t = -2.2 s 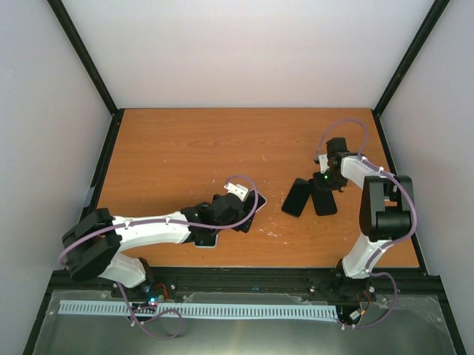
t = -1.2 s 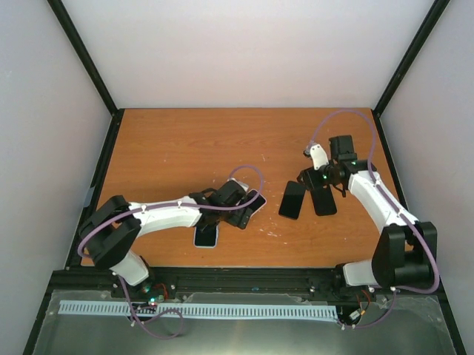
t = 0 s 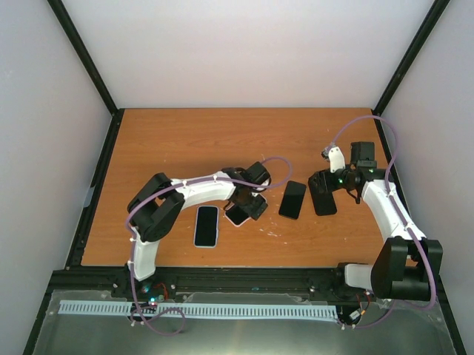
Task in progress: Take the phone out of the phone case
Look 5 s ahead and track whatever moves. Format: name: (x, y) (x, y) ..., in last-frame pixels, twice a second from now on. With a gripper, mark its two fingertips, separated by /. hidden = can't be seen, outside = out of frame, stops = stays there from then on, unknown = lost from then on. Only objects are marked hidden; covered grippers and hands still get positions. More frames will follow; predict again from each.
pink phone case: (246, 209) (253, 225) (264, 248) (264, 248) (264, 248) (264, 248) (264, 248) (264, 246) (266, 223) (266, 203) (267, 197)
dark teal phone: (246, 209) (253, 225) (264, 248) (264, 248) (264, 248) (264, 248) (264, 248) (264, 246) (266, 223) (266, 203) (267, 197)
robot's left gripper: (239, 197)/(259, 213) (259, 219)/(268, 237) (255, 211)/(268, 237) (210, 215)/(234, 224) (204, 213)/(230, 216) (202, 210)/(228, 213) (201, 209)/(227, 212) (200, 210)/(226, 213) (216, 204)/(236, 202) (245, 198)/(255, 197) (254, 196)/(259, 196)
robot's right gripper: (310, 180)/(325, 176) (309, 180)/(324, 176) (300, 193)/(310, 184) (280, 254)/(279, 229) (279, 264)/(277, 238) (274, 261)/(274, 234) (270, 263)/(269, 237) (269, 259)/(269, 237) (268, 233)/(274, 212) (265, 213)/(276, 195) (265, 212)/(276, 194)

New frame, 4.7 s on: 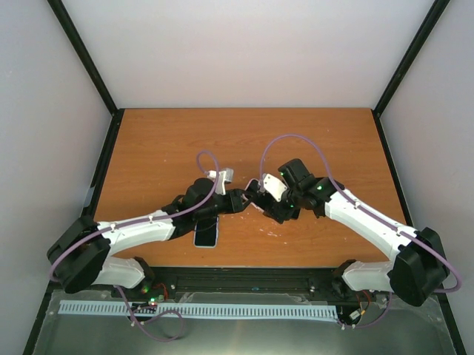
pink phone case: (267, 198) (267, 196) (257, 191) (250, 200) (248, 213) (248, 216) (249, 218) (250, 220) (249, 219) (250, 206) (252, 196)
dark teal phone: (267, 198) (267, 196) (257, 191) (250, 200) (248, 213) (248, 216) (249, 218) (250, 220) (249, 219) (250, 206) (252, 196)
robot's left gripper: (249, 197)/(255, 196) (257, 195)/(260, 195) (253, 189)/(255, 189) (238, 197)/(239, 199) (238, 206)/(238, 208) (238, 208)/(237, 211) (238, 209)/(237, 212) (240, 210)/(239, 212) (241, 208)/(239, 210) (245, 194)/(243, 197) (247, 188)/(246, 191)
robot's right gripper: (265, 213)/(276, 195) (266, 212)/(277, 194) (264, 209)/(276, 189) (272, 211)/(275, 194) (271, 237)/(267, 225) (270, 241)/(267, 231) (269, 245)/(266, 236) (271, 246)/(269, 241) (268, 247)/(266, 243) (270, 227)/(269, 224) (268, 205)/(268, 203)

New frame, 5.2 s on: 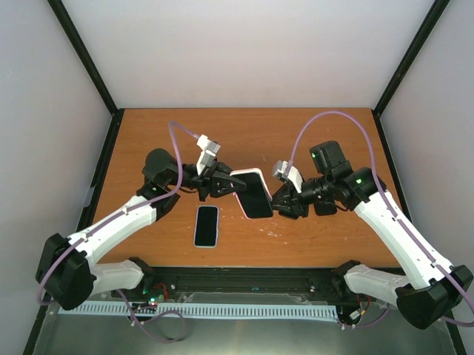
pink phone case: (253, 194) (257, 200) (258, 197) (256, 193) (254, 188) (257, 183) (270, 182) (278, 190) stops
dark teal phone: (253, 194) (257, 200) (258, 197) (256, 193) (254, 188) (257, 183) (269, 182) (276, 190) stops
robot's left gripper: (248, 186)/(247, 188) (253, 190)/(252, 193) (255, 188)/(254, 190) (255, 183)/(254, 185) (252, 182)/(254, 190) (238, 180)/(246, 187) (234, 187)/(246, 194) (253, 202)/(268, 213) (261, 204)/(276, 215) (273, 197)/(287, 207) (274, 197)/(286, 204)
robot's right gripper: (268, 205)/(269, 201) (265, 209)/(266, 199) (265, 206)/(266, 196) (265, 201)/(265, 199) (264, 190)/(264, 189) (268, 186)/(268, 185) (279, 183)/(280, 182) (283, 193)/(284, 193) stops

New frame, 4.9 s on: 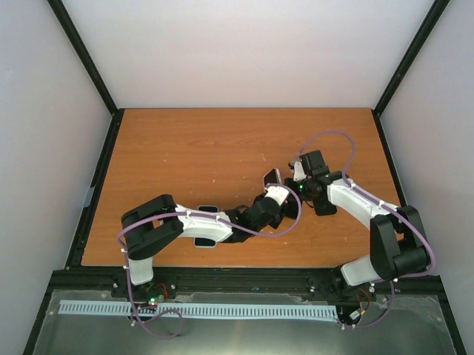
pink phone case: (276, 191) (275, 192) (276, 192) (276, 192) (276, 192) (274, 192) (279, 189) (287, 183) (302, 176) (318, 169) (325, 165)
dark teal phone: (274, 191) (273, 192) (275, 192) (273, 192) (272, 192) (266, 193) (256, 193) (252, 192) (250, 193) (248, 194) (247, 195)
robot's left gripper: (275, 196)/(286, 204) (270, 197)/(282, 205) (272, 194)/(284, 202) (266, 192)/(280, 200) (270, 193)/(276, 197) (266, 195)/(268, 196) (252, 193)/(254, 195) (246, 195)/(248, 196) (250, 197)/(251, 198) (247, 198)/(249, 200) (247, 204)/(255, 211)
robot's right gripper: (280, 193)/(281, 194) (279, 194)/(281, 195) (280, 195)/(282, 195) (278, 195)/(279, 195) (276, 194)/(277, 194) (273, 196)/(274, 196) (280, 198)/(281, 198) (292, 189)/(294, 189) (334, 172)/(335, 172) (332, 174)/(333, 174) (330, 175)/(331, 175)

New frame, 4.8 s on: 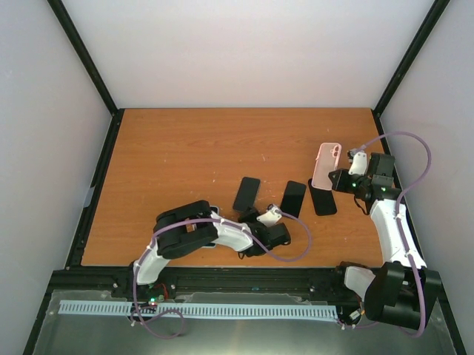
pink phone case: (327, 166) (321, 165) (316, 163) (343, 176) (346, 190) (347, 195) stops
phone in light blue case: (207, 226) (207, 226) (207, 226) (207, 226) (207, 226) (207, 226) (207, 226) (207, 226) (207, 226) (211, 231) (229, 247)
robot's left gripper: (249, 206)/(253, 211) (241, 207)/(258, 222) (225, 196)/(248, 207) (223, 202)/(245, 213) (223, 203)/(245, 215) (214, 207)/(240, 217) (190, 218)/(217, 220) (192, 211)/(219, 211) (196, 209)/(222, 210) (201, 221)/(226, 223) (221, 233)/(246, 244)
robot's right gripper: (330, 175)/(332, 175) (323, 173)/(324, 173) (322, 170)/(323, 170) (360, 191)/(361, 191) (352, 199)/(356, 200) (357, 191)/(368, 194) (312, 182)/(324, 178) (295, 186)/(305, 179) (295, 186)/(305, 179) (294, 187)/(304, 180) (293, 192)/(302, 182)

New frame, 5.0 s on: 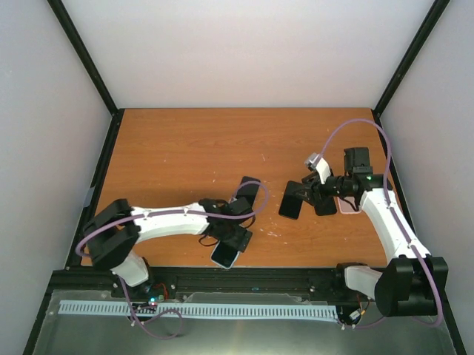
phone in light blue case: (230, 248) (230, 248) (230, 248) (230, 248) (231, 248) (242, 230) (260, 200) (264, 190) (267, 187) (268, 186) (256, 182)
robot's left gripper: (221, 231)/(245, 243) (188, 198)/(216, 195) (168, 186)/(190, 173) (169, 186)/(190, 174) (170, 189)/(192, 177) (174, 188)/(195, 177) (207, 184)/(219, 179) (236, 185)/(245, 182) (255, 181)/(259, 179) (259, 180)/(260, 179) (250, 176)/(251, 176)
robot's right gripper: (293, 193)/(302, 182) (270, 237)/(259, 209) (248, 239)/(228, 220) (247, 243)/(227, 229) (245, 247)/(229, 234) (256, 248)/(247, 230) (268, 212)/(276, 194) (267, 204)/(278, 187) (268, 202)/(280, 186) (269, 200)/(282, 183) (270, 200)/(283, 182)

